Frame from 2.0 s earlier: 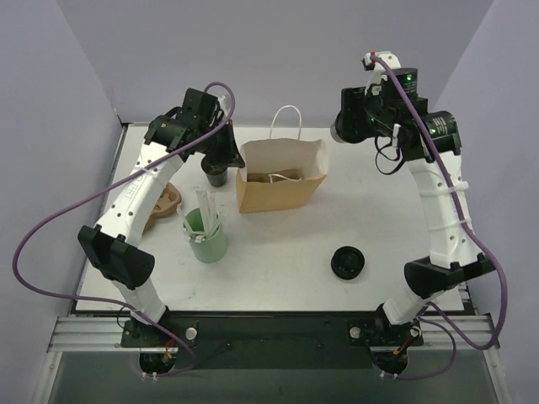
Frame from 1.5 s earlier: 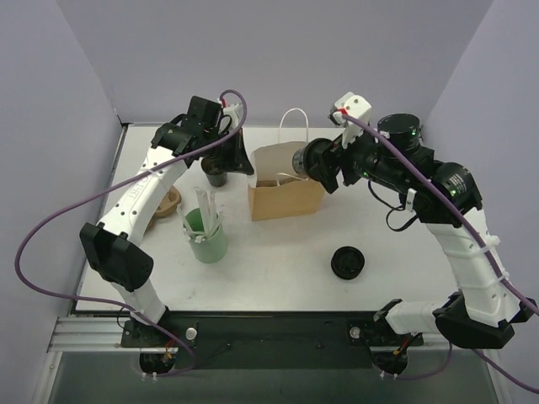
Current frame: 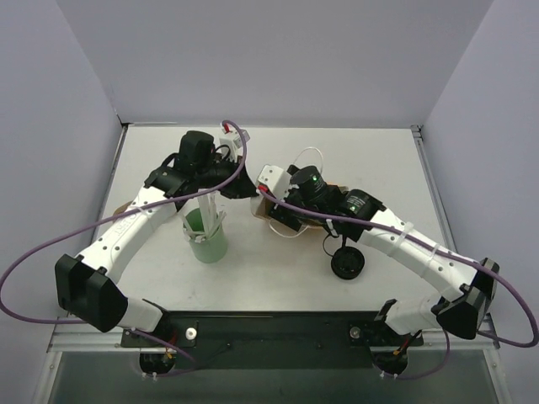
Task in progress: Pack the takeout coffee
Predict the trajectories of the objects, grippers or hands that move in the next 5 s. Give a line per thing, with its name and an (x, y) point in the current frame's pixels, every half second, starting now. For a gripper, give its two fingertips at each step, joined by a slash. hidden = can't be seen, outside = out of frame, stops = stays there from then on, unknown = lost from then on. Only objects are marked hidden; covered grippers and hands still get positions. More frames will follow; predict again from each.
robot's left gripper: (259, 192)/(259, 192) (255, 184)/(255, 184) (258, 191)/(258, 191) (259, 196)/(259, 196) (258, 205)/(258, 205) (259, 202)/(259, 202) (262, 201)/(262, 201) (261, 199)/(261, 199) (263, 205)/(263, 205) (267, 210)/(267, 210) (267, 210)/(267, 210)
robot's right gripper: (285, 212)/(296, 191) (288, 218)/(299, 196) (300, 217)/(310, 195) (302, 211)/(310, 190) (303, 209)/(307, 187) (305, 205)/(307, 183) (306, 203)/(306, 182) (310, 201)/(311, 179) (303, 216)/(303, 194) (309, 208)/(310, 187) (309, 203)/(311, 182)

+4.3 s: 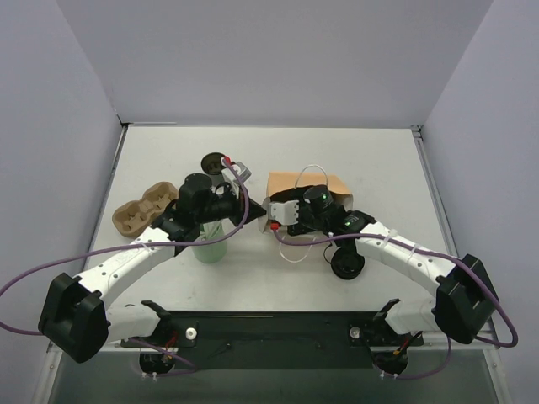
brown paper bag: (307, 203) (305, 202) (304, 201) (303, 200) (304, 200) (302, 199) (300, 198) stops
robot's right gripper: (306, 211)/(307, 190) (311, 203)/(313, 183) (308, 201)/(311, 182) (309, 200)/(314, 180) (306, 202)/(312, 182) (307, 203)/(312, 184) (303, 200)/(309, 181) (301, 197)/(306, 178) (300, 196)/(305, 177) (299, 194)/(304, 176) (302, 200)/(308, 175)

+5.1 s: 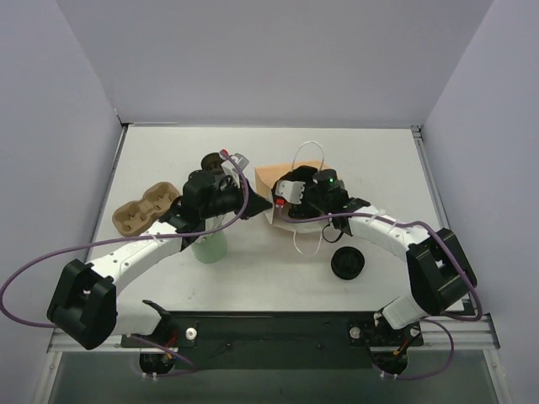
brown paper bag: (298, 195) (304, 200) (305, 200) (306, 199) (306, 197) (306, 195) (306, 190) (304, 188) (299, 185) (295, 181) (295, 181)
robot's left gripper: (272, 204)/(272, 204) (272, 204)/(272, 204) (272, 203)/(272, 203) (273, 200)/(273, 200) (274, 198)/(274, 198) (275, 196)/(275, 196) (275, 194)/(275, 194) (276, 186)/(276, 186) (269, 181)/(277, 181) (239, 155)/(262, 155) (175, 157)/(205, 153)
robot's right gripper: (303, 201)/(309, 175) (307, 209)/(313, 180) (307, 209)/(314, 181) (307, 205)/(315, 176) (306, 205)/(315, 176) (306, 203)/(316, 174) (304, 194)/(316, 169) (301, 188)/(313, 166) (302, 167)/(318, 148) (311, 160)/(336, 145) (316, 190)/(346, 179)

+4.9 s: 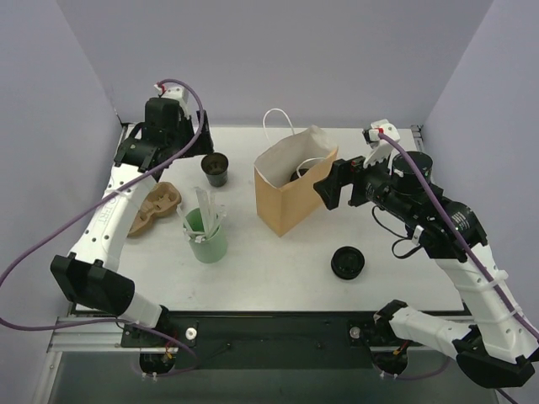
white wrapped straw: (190, 227) (190, 227) (190, 227) (190, 227) (189, 226) (182, 203) (188, 161) (250, 142) (276, 158) hidden hidden
robot's left gripper: (182, 147)/(212, 144) (173, 186)/(194, 184) (171, 209)/(191, 206) (171, 218)/(187, 214) (180, 212)/(183, 212) (165, 184)/(167, 184) (165, 139)/(168, 139) (228, 115)/(230, 115) (268, 133)/(270, 133) (260, 132)/(286, 140) (223, 156)/(251, 167)
robot's right gripper: (315, 184)/(346, 173) (313, 207)/(339, 196) (308, 209)/(334, 198) (309, 210)/(335, 200) (310, 211)/(336, 201) (313, 206)/(338, 195) (316, 204)/(343, 192) (324, 206)/(351, 193) (331, 208)/(360, 195) (333, 206)/(364, 197) (330, 186)/(362, 187)

